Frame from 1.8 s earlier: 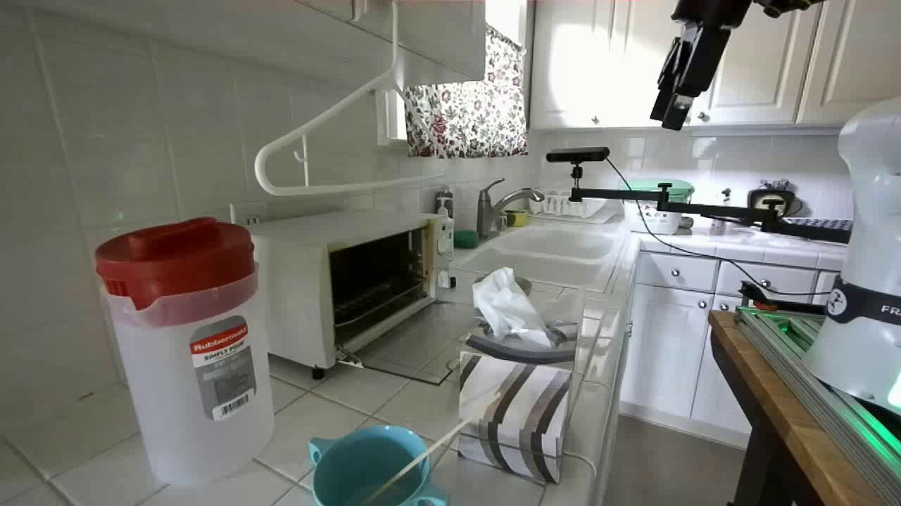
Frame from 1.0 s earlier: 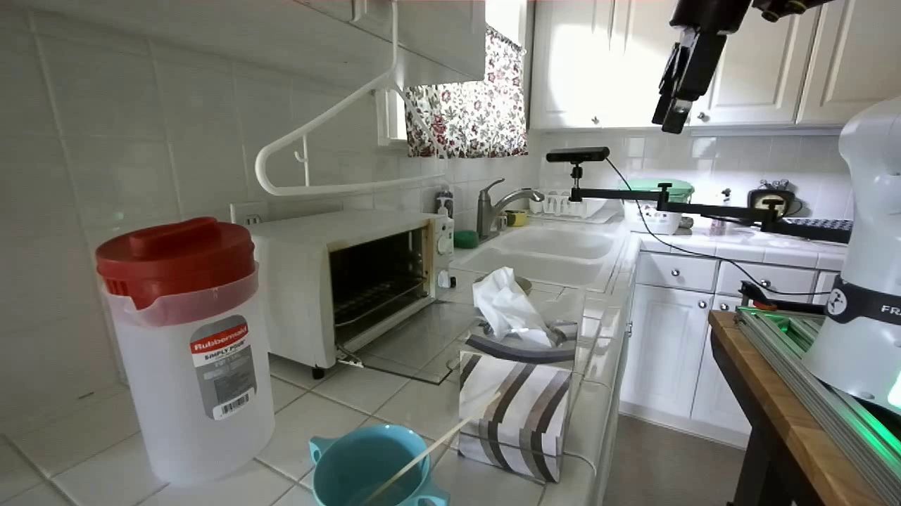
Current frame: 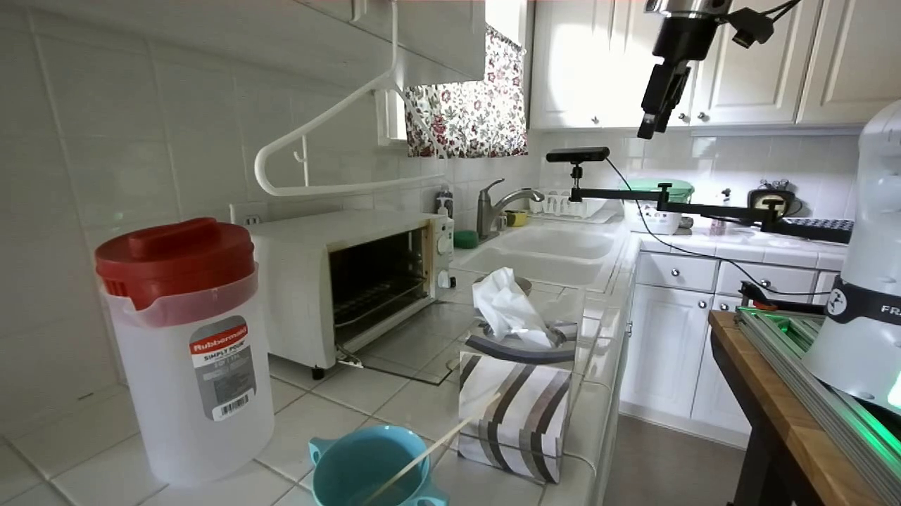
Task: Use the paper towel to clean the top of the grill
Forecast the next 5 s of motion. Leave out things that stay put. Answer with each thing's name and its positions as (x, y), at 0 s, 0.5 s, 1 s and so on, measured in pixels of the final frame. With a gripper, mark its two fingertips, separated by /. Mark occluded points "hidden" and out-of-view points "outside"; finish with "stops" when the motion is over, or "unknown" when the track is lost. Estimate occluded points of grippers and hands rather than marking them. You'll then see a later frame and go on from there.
gripper: (656, 131)/(644, 138) (629, 173)/(613, 187) (612, 192)/(595, 199) (583, 175)/(565, 177) (539, 175)/(518, 169) (542, 216)/(520, 209) (569, 246)/(554, 248) (569, 246)/(553, 249) (579, 268)/(565, 274) (586, 287)/(574, 296) (578, 291)/(567, 303)

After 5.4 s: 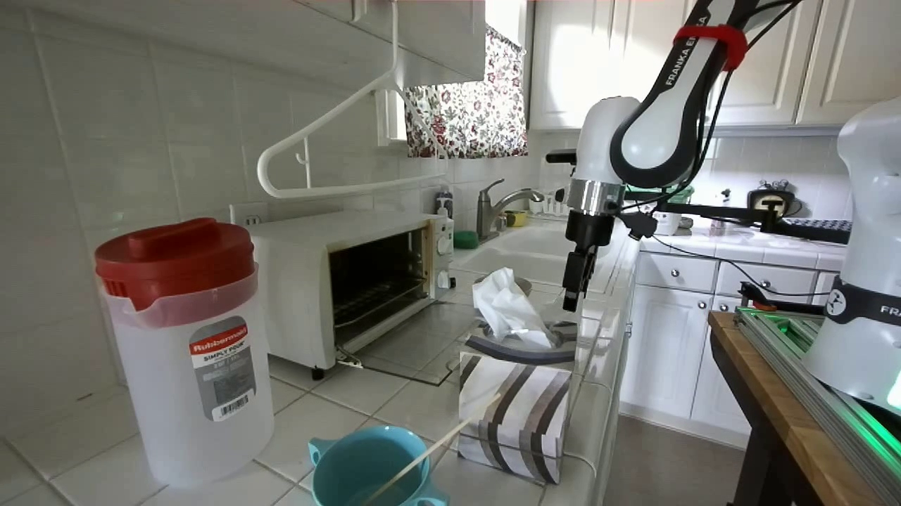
white paper towel: (563, 318) (565, 318) (567, 318) (573, 319) (578, 312) (560, 248) (544, 228) (504, 213) (476, 203) (480, 209) (486, 209)
gripper: (578, 296)/(570, 309) (577, 309)/(573, 316) (570, 311)/(570, 311) (586, 299)/(586, 299) (592, 276)/(592, 276) (585, 203)/(585, 203) (567, 193)/(567, 193) (532, 169)/(532, 169) (495, 173)/(495, 173) (506, 178)/(506, 178) (507, 178)/(507, 178)

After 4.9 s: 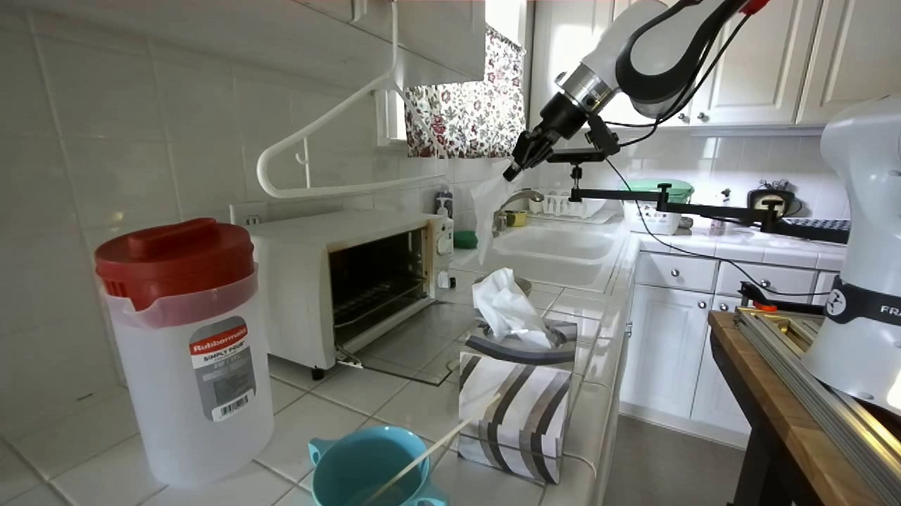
white paper towel: (486, 209) (482, 205) (468, 197) (457, 194) (454, 197) (453, 198) (453, 198) (453, 198) (452, 195) (441, 181) (428, 185)
gripper: (507, 178)/(507, 178) (506, 175)/(506, 175) (488, 166)/(488, 166) (479, 166)/(479, 166) (473, 166)/(473, 166) (472, 167)/(472, 167) (472, 167)/(472, 167) (472, 167)/(472, 167) (471, 158)/(471, 158) (457, 144)/(457, 144) (447, 162)/(446, 161)

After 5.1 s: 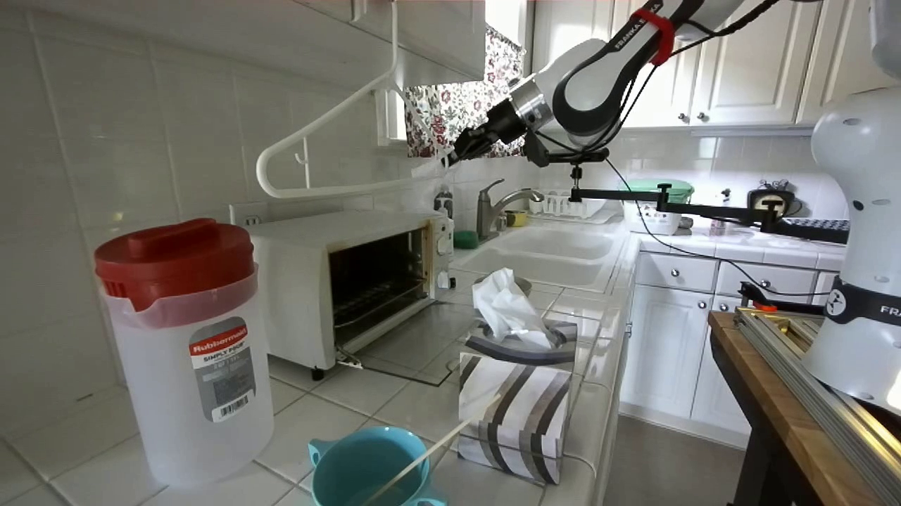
white paper towel: (427, 186) (411, 193) (408, 199) (409, 201) (410, 202) (404, 203) (390, 204) (378, 205) (383, 205) (390, 205) (375, 206)
white plastic clothes hanger: (360, 129) (358, 129) (355, 127) (360, 128) (361, 129) (359, 128) (365, 129) (363, 125) (359, 128) (355, 131) (356, 95)
gripper: (444, 164)/(444, 163) (429, 180)/(428, 180) (425, 196)/(425, 196) (424, 203)/(424, 203) (425, 208)/(425, 208) (416, 202)/(416, 202) (401, 205)/(401, 205) (389, 213)/(388, 213) (393, 215)/(393, 215) (407, 215)/(407, 215) (392, 217)/(392, 217)

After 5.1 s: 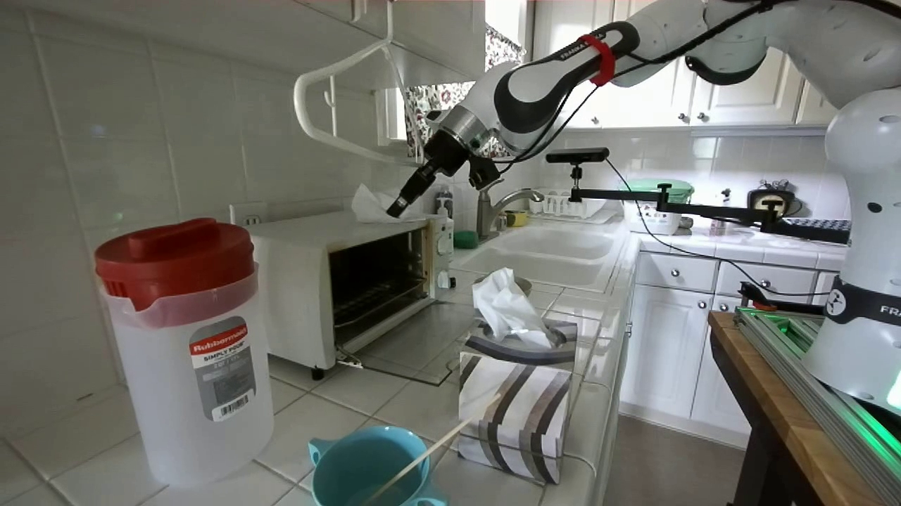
white paper towel: (373, 207) (388, 205) (390, 205) (384, 206) (398, 205) (396, 204) (391, 206) (398, 204) (407, 204) stops
white plastic clothes hanger: (356, 90) (365, 127) (361, 126) (360, 103) (363, 131) (350, 125) (343, 119) (362, 125) (349, 124) (358, 129) (365, 132)
gripper: (392, 217)/(392, 217) (405, 217)/(405, 217) (408, 214)/(408, 214) (401, 217)/(401, 217) (417, 214)/(417, 214) (418, 214)/(418, 214) (407, 217)/(407, 217) (419, 214)/(419, 214) (434, 204)/(434, 204) (439, 202)/(439, 202) (436, 209)/(436, 209)

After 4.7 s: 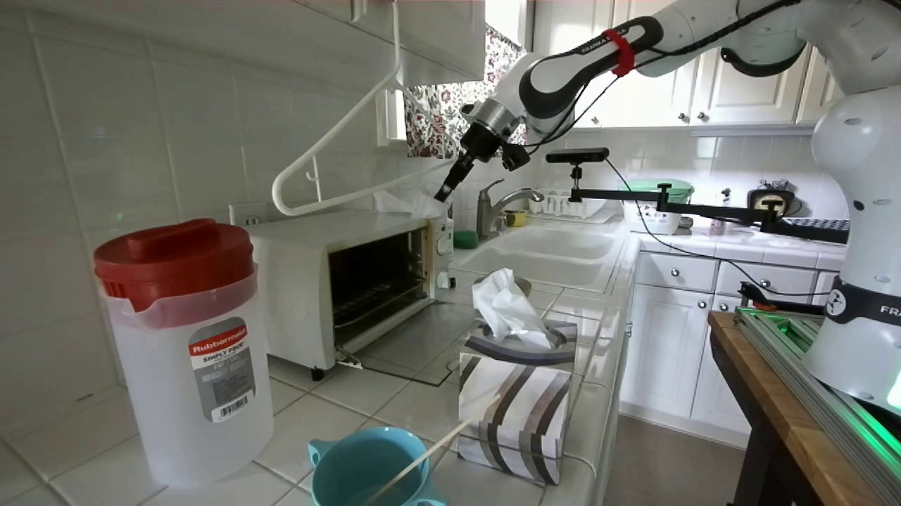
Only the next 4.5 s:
white paper towel: (410, 204) (407, 202) (403, 201) (394, 199) (385, 198) (385, 198) (394, 200) (404, 203) (419, 204) (435, 204)
white plastic clothes hanger: (366, 132) (364, 132) (361, 132) (359, 130) (356, 129) (353, 127) (348, 126) (344, 124) (336, 121) (327, 117)
gripper: (438, 203)/(438, 203) (436, 211)/(436, 212) (426, 205)/(426, 205) (419, 208)/(419, 208) (404, 195)/(404, 195) (415, 202)/(415, 202) (438, 209)/(438, 209) (439, 205)/(439, 205) (436, 189)/(436, 189) (469, 189)/(469, 189)

